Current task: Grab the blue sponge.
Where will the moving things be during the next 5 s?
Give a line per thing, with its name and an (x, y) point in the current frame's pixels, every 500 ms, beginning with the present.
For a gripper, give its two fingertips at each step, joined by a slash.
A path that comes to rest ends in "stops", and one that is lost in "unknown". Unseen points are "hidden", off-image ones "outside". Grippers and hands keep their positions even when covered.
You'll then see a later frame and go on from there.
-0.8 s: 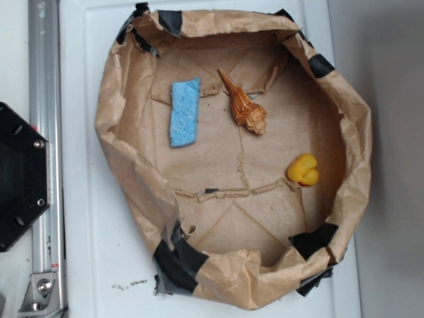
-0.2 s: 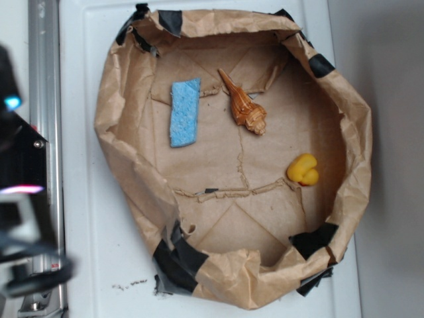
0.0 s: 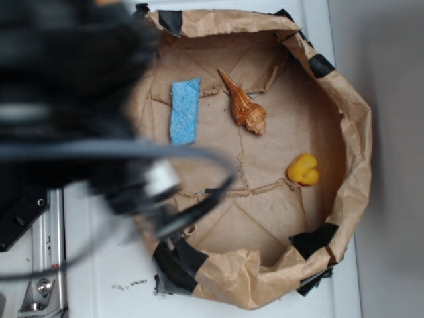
blue sponge: (185, 113) (185, 113) (185, 113) (185, 113) (185, 113) (185, 113) (187, 108) (191, 103) (186, 98) (183, 92) (180, 86)
black robot gripper: (86, 83)/(126, 123) (134, 79)/(174, 114) (169, 77)/(208, 110) (184, 80)/(223, 112) (200, 83)/(238, 114) (181, 86)/(218, 116) (180, 79)/(219, 111) (185, 77)/(222, 107) (175, 78)/(211, 104) (170, 75)/(204, 99) (169, 71)/(200, 94)

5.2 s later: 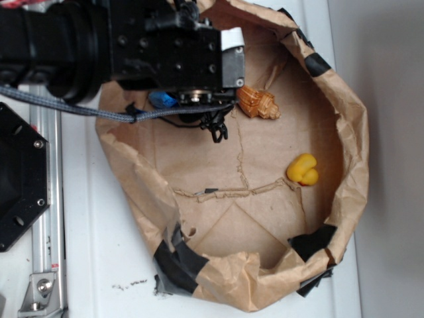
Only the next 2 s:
blue sponge: (179, 83) (181, 85) (182, 89) (188, 87) (189, 87)
black robot gripper: (169, 69)/(199, 91) (170, 71)/(200, 94) (172, 76)/(204, 99) (182, 71)/(212, 96) (182, 69)/(212, 93)

